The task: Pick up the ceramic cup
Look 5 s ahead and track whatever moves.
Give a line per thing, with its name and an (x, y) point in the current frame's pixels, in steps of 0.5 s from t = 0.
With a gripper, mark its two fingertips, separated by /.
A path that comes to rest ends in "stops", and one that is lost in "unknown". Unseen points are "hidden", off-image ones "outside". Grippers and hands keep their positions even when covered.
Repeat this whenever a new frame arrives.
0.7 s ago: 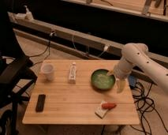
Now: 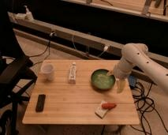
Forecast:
robot's right gripper: (118, 93)/(108, 77) (118, 93)/(108, 77) (118, 93)/(108, 77) (115, 91)/(108, 79) (115, 87)/(110, 78) (114, 88)/(109, 80) (110, 86)/(103, 76) (109, 85)/(103, 68) (98, 81)/(95, 70) (101, 80)/(97, 71) (97, 78)/(94, 69)

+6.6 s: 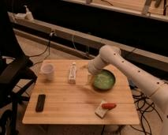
robot's right gripper: (85, 82)/(81, 71) (85, 79)/(81, 69) (84, 79)/(80, 70) (83, 78)/(79, 69) (85, 80)/(78, 67) (77, 81)/(70, 66) (63, 80)/(58, 69) (62, 78)/(58, 69) (58, 78)/(54, 69) (59, 78)/(54, 69) (55, 78)/(50, 70)

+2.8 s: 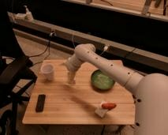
robot's right gripper: (69, 81)/(62, 67) (62, 79)/(58, 70) (60, 79)/(55, 70) (60, 78)/(56, 69) (54, 79)/(50, 70) (57, 78)/(53, 69) (56, 79)/(50, 66) (55, 76)/(50, 61) (54, 76)/(50, 67) (54, 73)/(51, 66) (52, 74)/(48, 64)

